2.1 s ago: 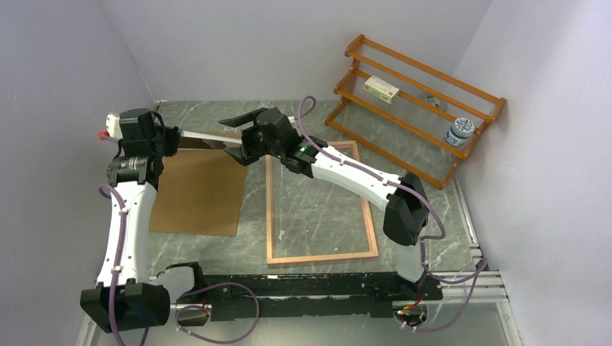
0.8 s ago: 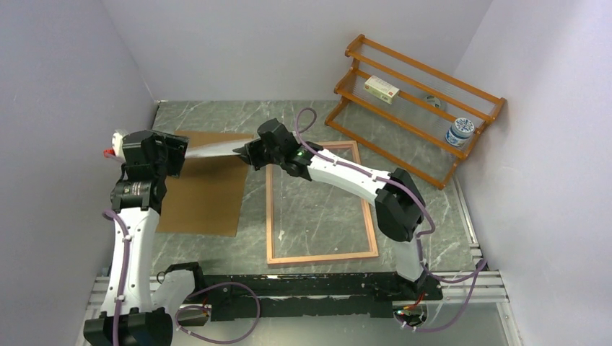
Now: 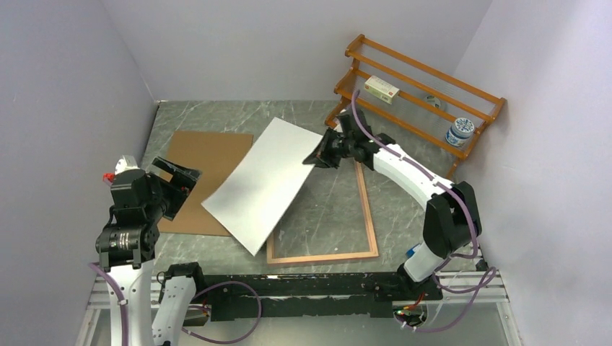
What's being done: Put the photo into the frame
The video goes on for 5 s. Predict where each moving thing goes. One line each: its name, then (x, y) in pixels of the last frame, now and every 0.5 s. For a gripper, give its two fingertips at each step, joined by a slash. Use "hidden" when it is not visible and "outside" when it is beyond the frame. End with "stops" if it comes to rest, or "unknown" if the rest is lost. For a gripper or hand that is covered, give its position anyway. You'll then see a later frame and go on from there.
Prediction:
white-backed photo sheet: (265, 183) (297, 204) (305, 200) (313, 196) (332, 191) (318, 198) stops
robot's left gripper: (185, 195)/(199, 171) (203, 186)/(217, 165) (221, 195)/(235, 176) (226, 190)/(241, 173) (226, 190)/(243, 175) (226, 190)/(243, 175) (225, 189)/(242, 174) (225, 189)/(243, 174) (225, 191)/(243, 176) (222, 194)/(241, 178) (204, 172)/(227, 159)
robot's right gripper: (305, 162)/(305, 163) (335, 175)/(335, 175) (349, 162)/(349, 162) (344, 164)/(345, 164) (357, 150)/(357, 150) (338, 162)/(338, 162) (339, 159)/(340, 159) (340, 157)/(340, 156) (330, 162)/(335, 161) (342, 150)/(363, 145) (324, 153)/(341, 155)

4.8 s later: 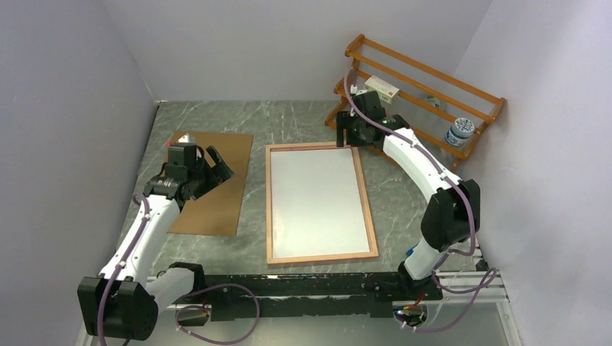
brown backing board: (204, 182) (204, 182) (204, 182) (204, 182) (207, 182) (210, 183) (216, 176) (222, 170) (250, 180) stops
robot's left gripper: (211, 187)/(232, 173) (177, 148)/(200, 134) (151, 168)/(170, 153) (153, 187)/(172, 171) (160, 191)/(177, 175) (164, 196)/(181, 179) (168, 196)/(181, 181) (183, 195)/(193, 179) (212, 205)/(221, 188) stops
robot's right gripper: (337, 143)/(358, 142) (304, 154)/(317, 157) (270, 163)/(284, 168) (253, 175)/(265, 179) (247, 183)/(260, 188) (242, 186)/(255, 190) (245, 180)/(255, 184) (249, 153)/(257, 157) (287, 166)/(295, 170) (287, 171)/(299, 175) (286, 174)/(293, 176)

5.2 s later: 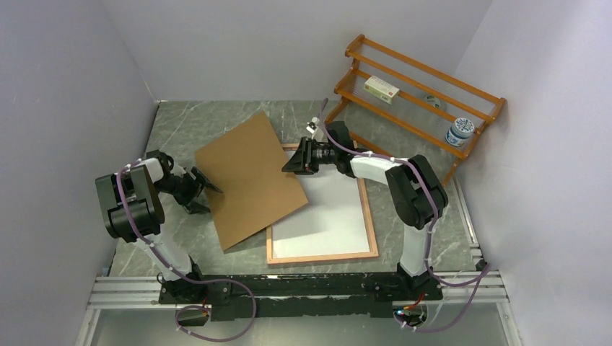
white-backed photo sheet: (318, 201) (318, 201) (318, 201) (318, 201) (318, 201) (324, 205) (325, 205) (326, 205) (326, 205) (324, 205) (303, 203)
brown backing board: (249, 180) (245, 172) (242, 164) (222, 164) (210, 168) (214, 165) (223, 145) (235, 125) (262, 129) (286, 135) (281, 157)
wooden picture frame: (318, 201) (318, 201) (318, 201) (318, 201) (318, 201) (324, 203) (325, 204) (325, 204) (325, 204) (323, 204) (303, 203)
robot's left gripper: (211, 209)/(222, 192) (209, 209)/(221, 191) (177, 163)/(195, 144) (216, 138)/(236, 121) (207, 158)/(227, 141) (206, 155)/(206, 155) (200, 134)/(200, 134) (217, 120)/(217, 120) (251, 120)/(251, 120) (257, 125)/(257, 125) (255, 141)/(255, 141)
robot's right gripper: (282, 170)/(285, 173) (282, 173)/(282, 173) (273, 161)/(273, 161) (250, 164)/(250, 164) (233, 173)/(233, 173) (209, 189)/(224, 176) (226, 162)/(251, 146) (335, 149)/(362, 156) (375, 198)/(398, 213) (360, 202)/(379, 219) (343, 194)/(358, 211)

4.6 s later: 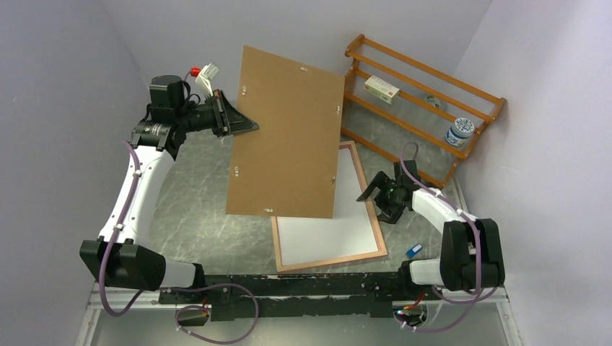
white-backed photo sheet: (322, 205) (300, 203) (288, 203) stops
brown backing board: (286, 135) (280, 161) (279, 183) (283, 190) (287, 192) stops
wooden picture frame: (321, 204) (300, 203) (288, 203) stops
robot's left gripper: (257, 125)/(257, 125) (254, 144)/(254, 144) (253, 174)/(253, 174) (256, 171)/(256, 171) (262, 176)/(262, 176) (265, 179)/(265, 179) (265, 178)/(265, 178) (265, 177)/(265, 177) (264, 175)/(264, 175) (267, 178)/(268, 176) (258, 184)/(270, 172)
robot's right gripper: (358, 200)/(376, 217) (339, 193)/(354, 210) (335, 181)/(349, 199) (340, 183)/(355, 201) (341, 185)/(356, 203) (342, 187)/(356, 205) (342, 190)/(357, 207) (341, 192)/(356, 209) stops

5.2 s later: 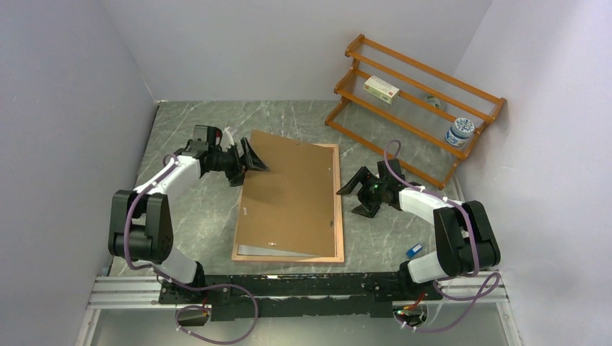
robot's left gripper: (255, 181)/(269, 170) (259, 186)/(277, 176) (254, 192)/(278, 186) (250, 189)/(276, 190) (248, 186)/(273, 190) (239, 200)/(261, 198) (243, 202)/(260, 199) stops
robot's right gripper: (338, 193)/(352, 210) (337, 192)/(352, 209) (337, 192)/(351, 208) (336, 191)/(350, 207) (336, 190)/(350, 207) (332, 200)/(354, 208) (338, 216)/(360, 218) (337, 220)/(354, 221) (344, 221)/(347, 222) (344, 223)/(349, 223) (345, 225)/(358, 228)

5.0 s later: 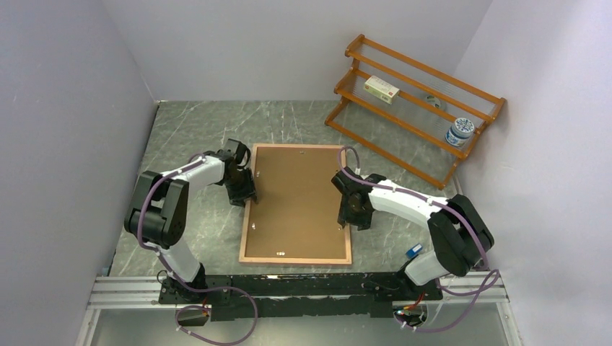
robot's right gripper: (345, 225)/(358, 228) (347, 224)/(357, 227) (352, 227)/(357, 228) (343, 197)/(360, 202) (339, 170)/(357, 173) (342, 173)/(352, 173) (346, 173)/(350, 174) (343, 175)/(352, 176) (343, 175)/(353, 179) (345, 178)/(349, 180) (342, 173)/(353, 176)

